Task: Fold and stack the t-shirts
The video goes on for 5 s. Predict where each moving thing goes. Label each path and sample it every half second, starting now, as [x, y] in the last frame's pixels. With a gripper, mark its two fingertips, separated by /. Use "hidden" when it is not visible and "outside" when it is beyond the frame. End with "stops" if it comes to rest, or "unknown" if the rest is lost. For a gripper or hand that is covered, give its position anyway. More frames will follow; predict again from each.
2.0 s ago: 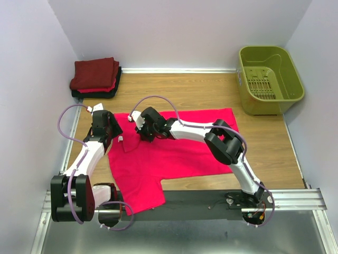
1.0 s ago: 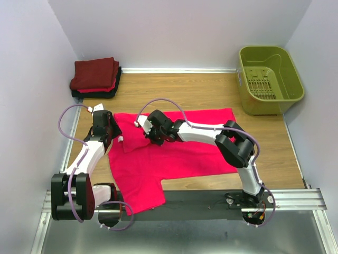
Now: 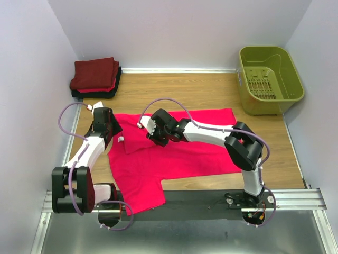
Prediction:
bright pink t-shirt: [172, 152] [172, 152] [172, 152] [172, 151] [172, 151] [172, 149] [173, 139] [174, 124] stops
robot's left gripper: [111, 131]/[119, 127] [113, 121]/[121, 117] [115, 119]/[115, 118] [109, 118]/[112, 116] [107, 106]/[117, 101] [123, 122]/[130, 119] [127, 115]/[135, 112] [127, 102]/[136, 98] [109, 117]/[122, 109] [111, 143]/[120, 138] [114, 145]/[120, 141]
robot's right gripper: [156, 144]/[157, 140] [183, 115]/[190, 111] [207, 114]/[214, 114] [214, 108]/[222, 110] [213, 108]/[223, 109] [211, 115]/[217, 116] [210, 105]/[216, 106] [209, 95]/[219, 96] [219, 104]/[232, 106] [224, 123]/[237, 126] [226, 127]/[240, 130]

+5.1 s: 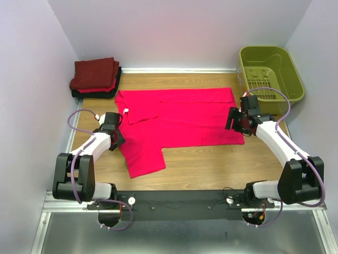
bright pink t-shirt: [174, 124] [174, 124] [174, 124] [174, 124] [174, 128] [174, 127] [174, 121] [174, 117] stops
robot's left gripper: [114, 146]/[120, 143] [117, 143]/[117, 143] [118, 143]/[118, 143] [118, 143]/[118, 143] [115, 139]/[115, 139] [113, 136]/[113, 136] [112, 122]/[112, 122] [114, 119]/[114, 119] [114, 117]/[114, 117] [113, 117]/[116, 115] [109, 116]/[120, 110]
robot's right gripper: [227, 127]/[240, 131] [237, 133]/[250, 139] [239, 141]/[246, 146] [241, 141]/[242, 142] [244, 147]/[244, 147] [246, 140]/[246, 140] [245, 126]/[245, 126] [243, 122]/[243, 122] [242, 118]/[242, 118] [239, 117]/[241, 118] [229, 107]/[242, 112]

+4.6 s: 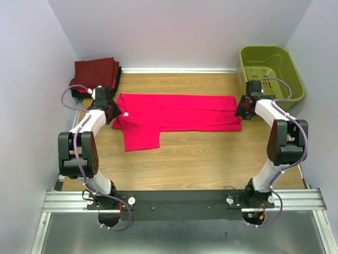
robot's left gripper: [111, 117]/[118, 113] [115, 120]/[127, 115] [129, 144]/[141, 141] [136, 145]/[141, 144] [140, 121]/[140, 121] [146, 97]/[146, 97] [146, 93]/[146, 93] [131, 93]/[144, 91] [113, 118]/[122, 115] [112, 123]/[120, 120] [112, 124]/[119, 121]
robot's right gripper: [237, 116]/[242, 118] [228, 106]/[242, 111] [224, 118]/[239, 122] [223, 124]/[238, 128] [223, 125]/[237, 129] [222, 126]/[236, 129] [221, 128]/[235, 131] [208, 124]/[222, 124] [188, 122]/[201, 117] [182, 125]/[194, 118] [182, 119]/[194, 111]

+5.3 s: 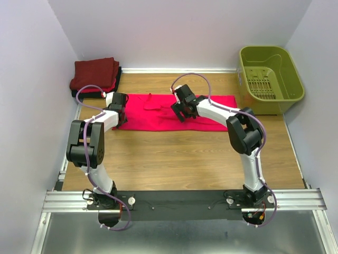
bright pink t-shirt: [177, 113] [177, 113] [177, 113] [177, 113] [177, 113] [177, 113] [177, 114] [177, 114] [175, 114] [170, 129] [170, 130]
robot's left gripper: [112, 124]/[119, 121] [111, 125]/[119, 122] [107, 120]/[119, 115] [148, 117]/[159, 117] [154, 123]/[165, 123] [154, 126]/[165, 126] [153, 127]/[164, 127] [127, 116]/[138, 113] [115, 127]/[126, 124] [105, 142]/[116, 136] [123, 121]/[133, 117]
robot's right gripper: [184, 118]/[195, 109] [198, 99]/[210, 92] [196, 111]/[209, 106] [195, 118]/[198, 116] [194, 120]/[194, 120] [195, 112]/[195, 112] [203, 104]/[206, 102] [214, 116]/[222, 115] [228, 128]/[235, 130] [226, 144]/[234, 147] [201, 130]/[209, 129]

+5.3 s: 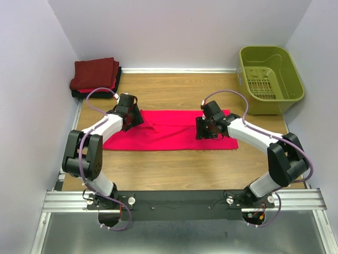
robot's left gripper: [132, 126]/[141, 122] [138, 124]/[140, 123] [136, 117]/[136, 117] [133, 113]/[133, 113] [137, 113]/[141, 111] [130, 125]/[143, 119] [133, 123]/[145, 117] [148, 114]/[159, 110] [133, 106]/[145, 100] [105, 135]/[115, 127] [107, 140]/[116, 133]
robot's right gripper: [197, 138]/[205, 137] [199, 142]/[207, 141] [203, 145]/[211, 144] [203, 144]/[211, 143] [202, 143]/[210, 143] [195, 138]/[204, 136] [195, 138]/[204, 137] [195, 139]/[204, 137] [176, 128]/[183, 124] [145, 118]/[150, 114] [135, 124]/[138, 120]

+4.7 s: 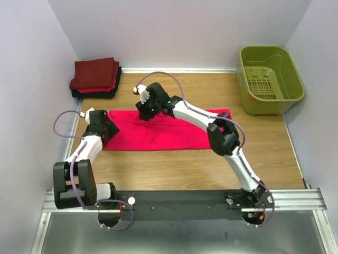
robot's left gripper: [106, 137]/[115, 130] [107, 140]/[116, 133] [107, 140]/[116, 133] [106, 140]/[116, 133] [103, 136]/[114, 127] [123, 120]/[133, 114] [133, 117]/[139, 114] [134, 119]/[139, 116] [137, 117]/[137, 117] [134, 110]/[134, 110] [131, 110]/[131, 110]
robot's right gripper: [140, 119]/[143, 115] [134, 126]/[137, 122] [139, 123]/[139, 123] [152, 115]/[152, 115] [157, 114]/[159, 114] [157, 113]/[163, 111] [162, 116]/[168, 114] [162, 116]/[168, 114] [162, 115]/[167, 113] [160, 112]/[164, 110] [158, 115]/[161, 114]

